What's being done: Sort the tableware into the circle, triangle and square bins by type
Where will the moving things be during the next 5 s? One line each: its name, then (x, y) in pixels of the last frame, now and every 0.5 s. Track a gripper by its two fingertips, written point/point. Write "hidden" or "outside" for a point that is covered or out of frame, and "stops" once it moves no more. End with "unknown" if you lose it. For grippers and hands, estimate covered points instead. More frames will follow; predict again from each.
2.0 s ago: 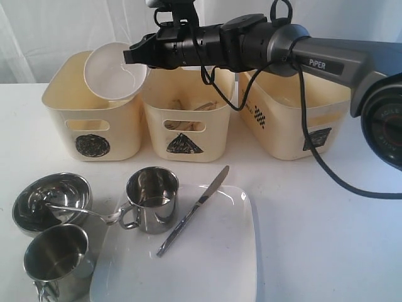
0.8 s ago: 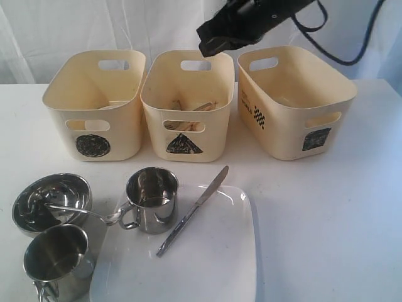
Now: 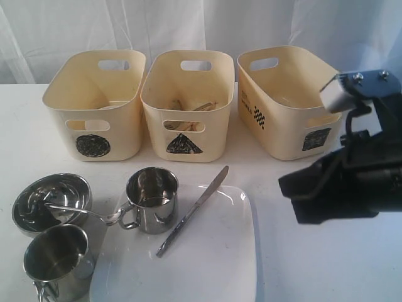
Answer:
left gripper: outside outside outside outside outside outside outside outside (13, 248)/(0, 264) (28, 254)/(2, 268) (44, 251)/(16, 265)
right gripper: (296, 217)/(280, 184) (303, 191)/(300, 161) (370, 273)/(372, 263) outside outside outside outside outside outside outside outside

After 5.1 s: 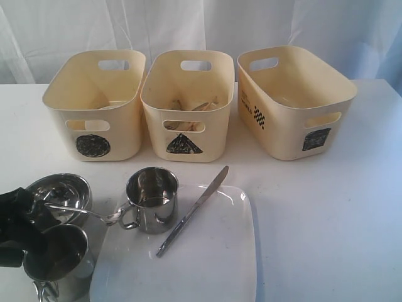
steel mug: (60, 264) (65, 264) (76, 256) (72, 142) (77, 63) (81, 58) (84, 75) (92, 106) (90, 112) (88, 114) (87, 114)
steel spoon: (88, 213) (88, 213) (87, 212) (87, 203) (88, 198) stops
steel mug: (151, 201) (152, 203) (157, 208) (160, 210) stops
white square plate: (177, 248) (182, 248) (193, 247) (199, 246) stops
left gripper: (46, 249)/(20, 263) (60, 252)/(38, 264) (62, 252)/(46, 261) (59, 143)/(46, 150) (71, 63)/(59, 68) (77, 57)/(65, 62) (77, 57)/(67, 67) (84, 66)/(76, 80) (90, 76)/(78, 86) (80, 119)/(68, 125) (85, 148)/(77, 157)

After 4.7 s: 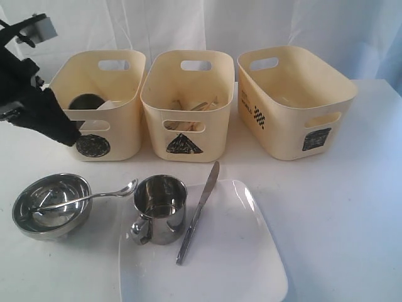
steel spoon: (88, 198) (88, 198) (88, 198) (88, 199) (86, 170) (134, 88) (164, 49) (179, 74) (191, 107) (196, 119) (196, 120)
left gripper: (79, 137)/(70, 144) (90, 156)/(82, 165) (100, 176)/(94, 187) (111, 195)/(106, 208) (114, 164)/(109, 173) (158, 71)/(155, 78) (183, 29)/(181, 37) (191, 50)/(192, 58) (187, 51)/(196, 64) (171, 74)/(179, 91) (132, 105)/(134, 123)

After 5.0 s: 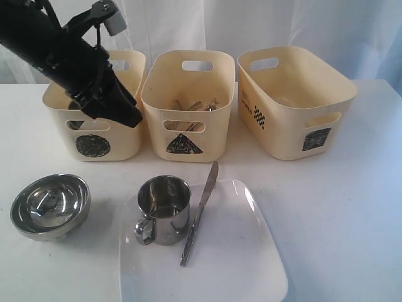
steel bowl: (50, 208) (50, 208) (50, 208) (49, 207) (48, 206) (49, 209) (48, 209) (48, 209) (48, 206) (54, 176) (62, 91)
left gripper: (136, 103)/(139, 121) (81, 141)/(68, 144) (35, 176)/(9, 167) (39, 194)/(16, 189) (42, 211)/(23, 211) (41, 204)/(18, 203) (35, 195)/(11, 193) (29, 199)/(8, 195) (29, 209)/(14, 205) (28, 175)/(18, 172) (45, 89)/(35, 89)

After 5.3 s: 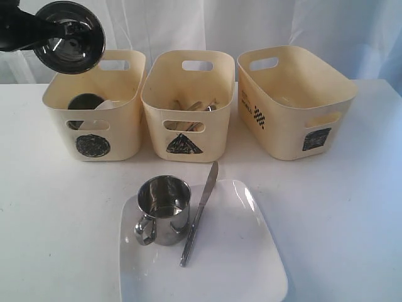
steel bowl: (69, 38) (89, 67) (115, 101) stops
steel mug: (163, 211) (163, 211) (163, 211) (163, 211) (163, 211) (163, 211) (163, 211) (163, 211) (165, 210) (164, 196) (158, 164)
left gripper: (65, 30)/(57, 36) (91, 45)/(72, 58) (75, 40)/(69, 67) (84, 125)/(75, 134) (102, 201)/(114, 216) (102, 211)/(125, 233) (112, 218)/(133, 238) (134, 215)/(151, 233) (147, 219)/(156, 231) (148, 209)/(154, 217) (142, 181)/(148, 190)

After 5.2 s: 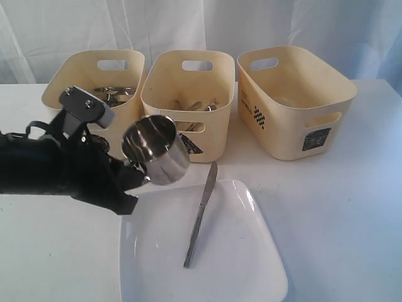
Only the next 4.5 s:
steel mug: (156, 150) (124, 90) (106, 47) (120, 80) (113, 87) stops
left gripper: (139, 170)/(145, 180) (115, 110)/(120, 119) (100, 64)/(106, 72) (104, 82)/(113, 93) (121, 50)/(148, 74) (139, 113)/(161, 143) (168, 152)/(189, 184) (187, 183)/(199, 210) (199, 189)/(209, 214) (204, 186)/(214, 210)

